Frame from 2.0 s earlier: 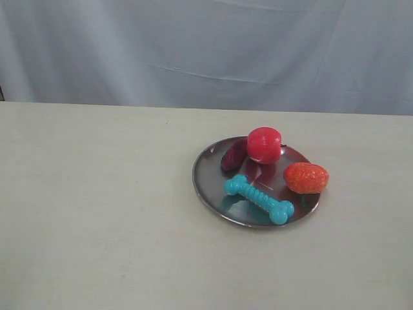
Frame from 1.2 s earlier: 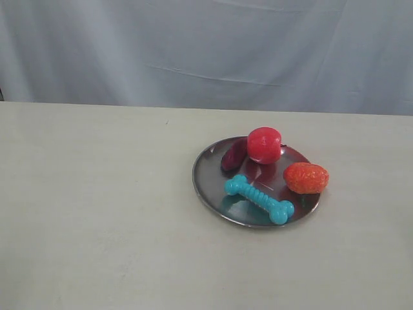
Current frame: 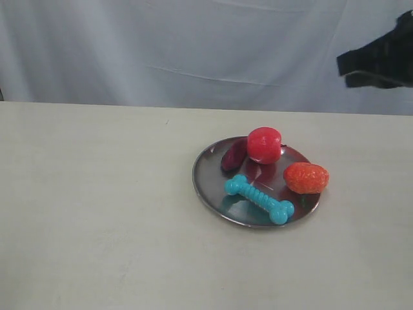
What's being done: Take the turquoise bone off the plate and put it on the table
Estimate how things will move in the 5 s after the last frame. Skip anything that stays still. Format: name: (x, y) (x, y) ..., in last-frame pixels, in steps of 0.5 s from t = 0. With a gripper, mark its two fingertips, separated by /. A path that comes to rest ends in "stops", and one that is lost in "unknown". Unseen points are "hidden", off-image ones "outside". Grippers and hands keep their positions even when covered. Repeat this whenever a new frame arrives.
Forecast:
turquoise toy bone: (259, 199) (259, 199) (259, 199) (283, 135) (314, 54) (329, 102) (344, 149) (355, 189) (352, 196) stops
robot's right gripper: (346, 81)/(346, 81) (263, 180)/(275, 173) (243, 199)/(260, 187) (245, 173)/(254, 167) (304, 47)/(318, 46) (390, 77)/(406, 78) (360, 147)/(374, 147) (347, 182)/(360, 183) (346, 187)/(359, 188) (345, 166)/(365, 168) outside

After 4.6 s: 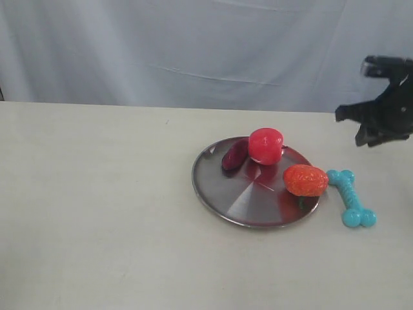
robot's right gripper: (359, 139)/(370, 140) outside outside outside outside outside outside outside outside outside outside

